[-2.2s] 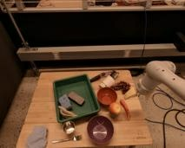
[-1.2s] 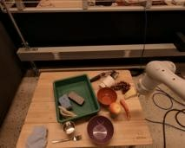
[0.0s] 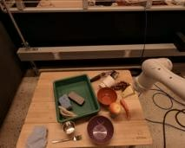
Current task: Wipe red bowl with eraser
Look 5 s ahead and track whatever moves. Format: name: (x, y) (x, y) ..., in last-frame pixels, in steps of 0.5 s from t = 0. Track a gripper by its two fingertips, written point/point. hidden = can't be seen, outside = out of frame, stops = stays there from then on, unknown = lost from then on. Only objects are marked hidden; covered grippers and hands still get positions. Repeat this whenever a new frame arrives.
robot's right gripper: (140, 94)/(123, 97) (124, 85)/(107, 94) (101, 81)/(87, 96) (97, 81)/(84, 97) (94, 81)/(82, 97) (76, 84)/(68, 102) (73, 90)/(65, 107) (79, 86)/(72, 101) (80, 86)/(73, 101) (80, 89)/(74, 104) (81, 92)/(74, 106)

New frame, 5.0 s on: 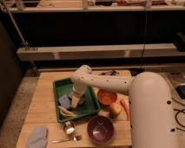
grey-brown rectangular eraser: (76, 98) (76, 97) (77, 96) (88, 92) (99, 89) (111, 86) (111, 87) (113, 91) (114, 94) (113, 94) (112, 93)
robot's right gripper: (81, 92)/(74, 106) (79, 96)/(75, 105) (80, 93)/(78, 97) (91, 85)/(88, 89) (109, 85)/(106, 89) (113, 86)/(110, 89) (113, 88)/(110, 92) (116, 95)/(113, 98) (116, 95)/(113, 98) (115, 95)/(113, 98) (114, 94)/(111, 97)

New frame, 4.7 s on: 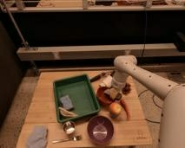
grey-brown rectangular eraser: (113, 94) (111, 92) (107, 91) (107, 93) (109, 97) (112, 98) (115, 95) (113, 88) (107, 85) (102, 87) (102, 92)
robot's right gripper: (115, 95)/(112, 98) (113, 92)/(110, 96) (110, 91)/(107, 94) (109, 94)/(106, 98) (111, 99)/(108, 102) (115, 100)/(112, 104) (117, 97)/(115, 100) (115, 88)/(112, 92) (109, 86)/(106, 89) (104, 88)/(102, 91) (104, 93)/(102, 97)

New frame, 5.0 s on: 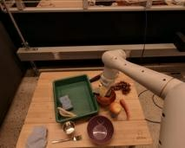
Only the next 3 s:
grey-brown rectangular eraser: (102, 92) (107, 95) (112, 94) (111, 90) (108, 88) (102, 91) (103, 93)
robot's right gripper: (104, 93)/(102, 97) (109, 96)/(107, 99) (115, 95)/(112, 98) (115, 90)/(113, 93) (109, 89)/(107, 92) (104, 92)/(102, 95) (105, 95)/(103, 98)

